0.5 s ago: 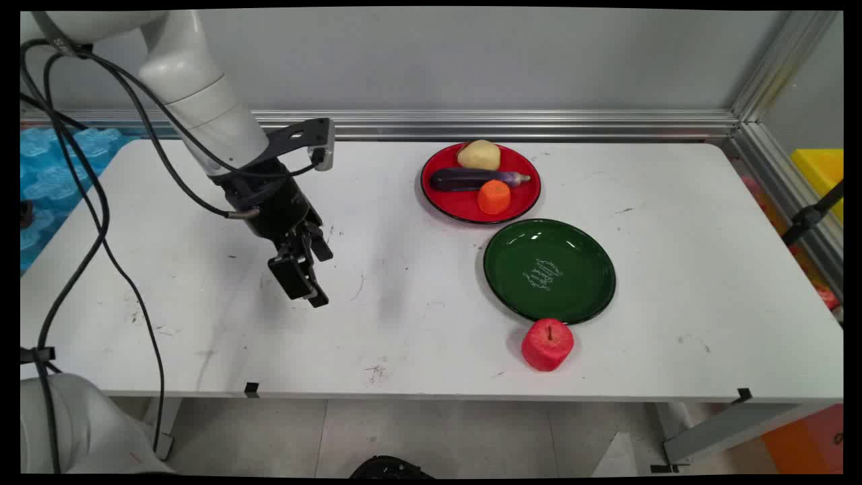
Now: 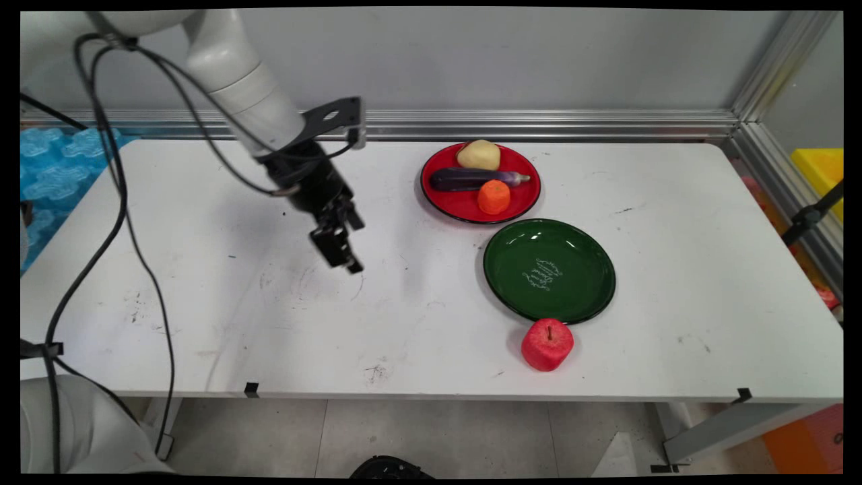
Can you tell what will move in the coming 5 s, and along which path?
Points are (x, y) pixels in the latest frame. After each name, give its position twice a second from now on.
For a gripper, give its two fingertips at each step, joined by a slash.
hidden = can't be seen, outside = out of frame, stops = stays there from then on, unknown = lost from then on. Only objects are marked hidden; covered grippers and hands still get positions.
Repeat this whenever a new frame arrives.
purple eggplant: (475, 179) (475, 179) (475, 179) (475, 179) (475, 179) (477, 178) (480, 175) (500, 163) (522, 167) (542, 188) (548, 215)
robot gripper: (357, 271)/(360, 226) (391, 233)/(391, 192) (422, 200)/(421, 163) (434, 197)/(433, 163) (447, 193)/(446, 163) (447, 190)/(448, 168) (451, 188)/(452, 166) (468, 176)/(469, 156) (487, 183)/(488, 162) (504, 206)/(506, 184) (510, 233)/(512, 210)

